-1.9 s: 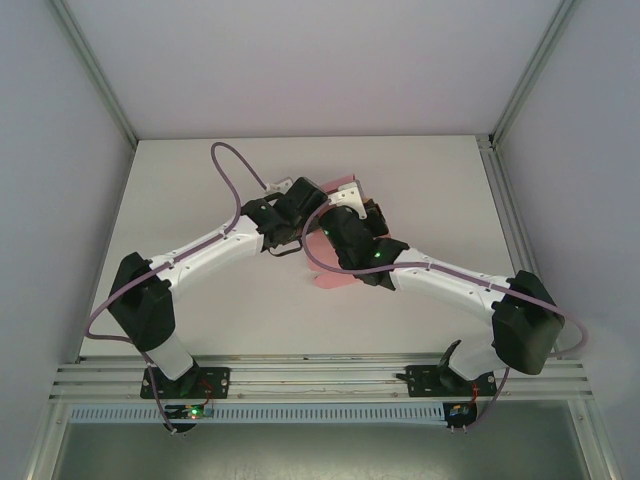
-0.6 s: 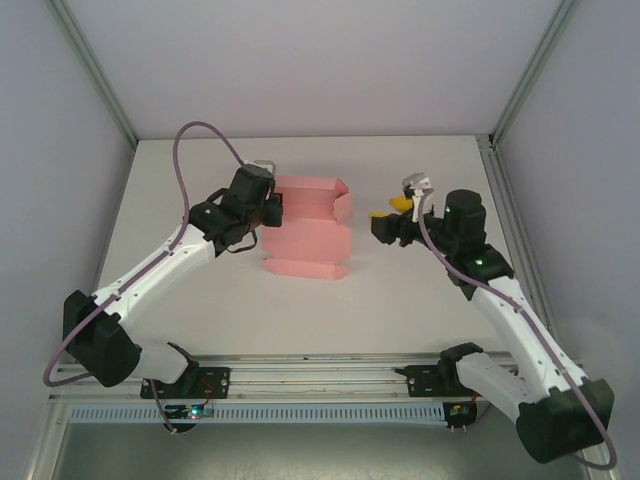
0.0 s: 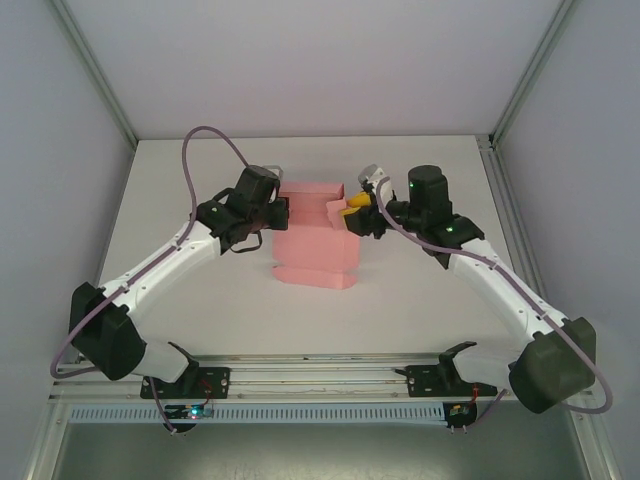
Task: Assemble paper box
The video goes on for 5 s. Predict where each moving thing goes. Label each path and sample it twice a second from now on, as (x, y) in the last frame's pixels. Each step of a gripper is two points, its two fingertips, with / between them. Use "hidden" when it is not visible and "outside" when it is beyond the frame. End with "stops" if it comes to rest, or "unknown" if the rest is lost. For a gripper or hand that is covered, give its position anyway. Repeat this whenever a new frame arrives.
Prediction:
pink paper box: (316, 232) (320, 230) (332, 225) (335, 223) (322, 234) (305, 247) (293, 258) (286, 267) (282, 265) (281, 263) (299, 270)
robot's left gripper: (283, 208)/(284, 208) (284, 212)/(285, 212) (291, 217)/(292, 217) (294, 217)/(295, 217) (287, 216)/(288, 215) (302, 212)/(303, 213) (307, 237)/(307, 239) (320, 212)/(322, 250) (207, 198)/(249, 205) (192, 248)/(231, 240) (201, 248)/(240, 241)
robot's right gripper: (339, 211)/(347, 200) (335, 201)/(345, 194) (349, 184)/(350, 183) (349, 178)/(350, 177) (329, 215)/(365, 187) (382, 217)/(423, 202) (398, 227)/(439, 218) (390, 235)/(428, 226) (331, 214)/(365, 201) (301, 243)/(327, 225) (334, 280)/(348, 272)

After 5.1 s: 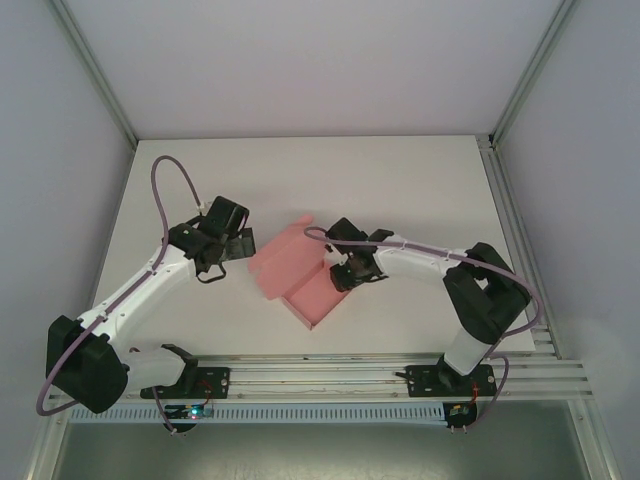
pink paper box: (303, 272) (317, 253) (326, 242) (327, 242) (328, 242) (330, 241) (332, 243) (330, 242) (330, 234) (330, 226) (326, 233)
robot's left gripper: (206, 246)/(244, 240) (231, 237)/(266, 234) (261, 233)/(292, 238) (290, 211)/(304, 217) (299, 216)/(299, 216) (303, 215)/(303, 215) (306, 217)/(307, 217) (304, 218)/(304, 218) (305, 202)/(305, 202) (308, 202)/(308, 202) (305, 212)/(305, 212)
robot's right gripper: (338, 279)/(347, 274) (350, 269)/(352, 268) (348, 269)/(355, 270) (348, 269)/(355, 270) (347, 270)/(354, 270) (358, 229)/(385, 228) (364, 222)/(380, 216) (365, 221)/(366, 221) (358, 209)/(358, 209) (358, 205)/(359, 205) (354, 215)/(356, 215)

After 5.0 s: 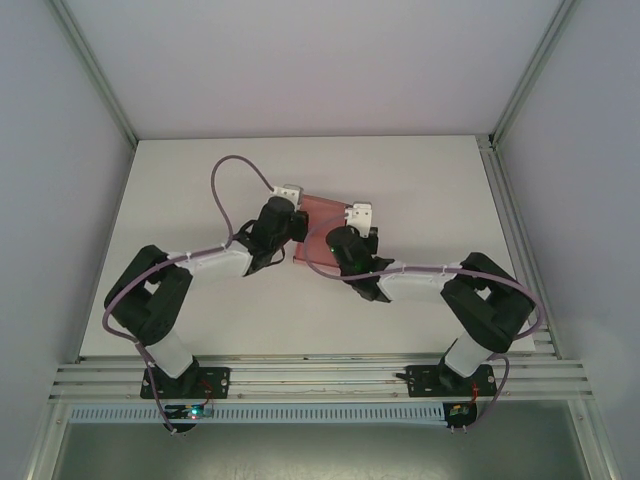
pink paper box: (326, 233) (324, 246) (322, 255) (320, 255) (320, 252) (322, 251) (324, 250) stops
robot's left gripper: (305, 213)/(305, 213) (302, 227)/(302, 227) (299, 245)/(299, 245) (296, 255)/(297, 255) (280, 263)/(301, 268) (248, 230)/(284, 228) (282, 242)/(308, 241) (292, 245)/(311, 244) (300, 245)/(312, 244) (302, 244)/(304, 243) (301, 243)/(301, 243)
robot's right gripper: (354, 215)/(356, 215) (351, 231)/(353, 231) (350, 242)/(352, 242) (345, 247)/(347, 247) (349, 260)/(351, 260) (348, 262)/(351, 261) (342, 264)/(352, 262) (332, 285)/(359, 270) (357, 259)/(391, 251) (353, 251)/(383, 251) (343, 247)/(368, 253)

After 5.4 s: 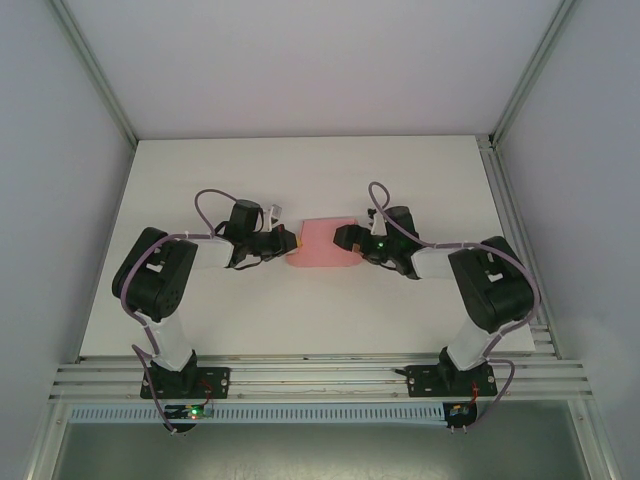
pink paper box: (326, 243) (327, 240) (344, 238) (355, 239) (360, 242) (361, 244) (361, 245) (354, 254) (345, 265) (336, 276) (337, 277)
robot's left gripper: (301, 243)/(301, 243) (299, 243)/(303, 241) (324, 224)/(347, 257) (330, 226)/(347, 263) (327, 234)/(341, 273) (339, 239)/(346, 264) (343, 244)/(346, 258) (331, 258)/(332, 271) (321, 269)/(322, 282) (324, 268)/(324, 285) (325, 264)/(325, 285)
robot's right gripper: (333, 234)/(351, 244) (337, 228)/(344, 233) (349, 226)/(355, 234) (365, 236)/(370, 248) (370, 230)/(375, 243) (369, 233)/(373, 246) (368, 229)/(375, 250) (406, 199)/(436, 214) (394, 226)/(425, 225) (369, 257)/(388, 251) (368, 262)/(385, 254)

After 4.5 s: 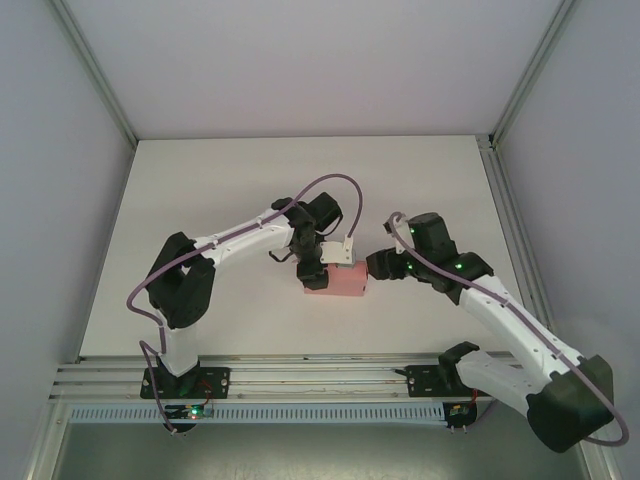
robot's left gripper: (324, 268)/(324, 285) (325, 264)/(325, 285) (327, 268)/(327, 284) (328, 268)/(328, 282) (326, 267)/(327, 281) (325, 267)/(326, 281) (326, 265)/(328, 281) (329, 250)/(335, 275) (293, 228)/(313, 256) (284, 256)/(300, 268) (290, 268)/(301, 275)
robot's right gripper: (369, 258)/(388, 251) (368, 262)/(385, 254) (369, 258)/(382, 252) (370, 253)/(373, 252) (367, 253)/(367, 253) (365, 254)/(365, 254) (365, 259)/(365, 259) (361, 258)/(362, 258) (363, 259)/(363, 259) (359, 260)/(360, 260) (359, 263)/(359, 263)

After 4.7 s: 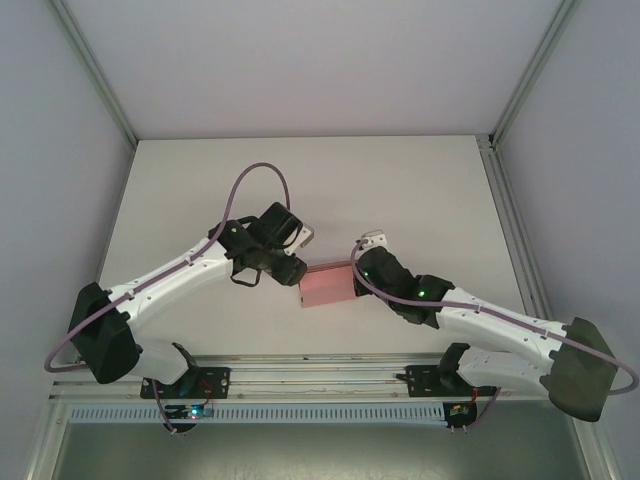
pink paper box: (328, 284) (328, 284) (328, 285) (328, 285) (326, 286) (324, 295) (322, 295) (318, 289) stops
robot's left gripper: (286, 261)/(300, 272) (293, 270)/(299, 274) (301, 273)/(301, 273) (301, 271)/(302, 271) (303, 269)/(303, 269) (295, 285)/(306, 287) (293, 272)/(325, 276) (272, 272)/(302, 258) (284, 286)/(308, 264) (291, 280)/(304, 266) (293, 275)/(302, 266)
robot's right gripper: (359, 261)/(359, 261) (359, 263)/(360, 263) (360, 265)/(360, 265) (358, 267)/(358, 267) (358, 270)/(358, 270) (359, 277)/(359, 277) (354, 278)/(354, 278) (354, 274)/(354, 273) (352, 274)/(352, 274) (347, 274)/(349, 274) (336, 281)/(352, 277)

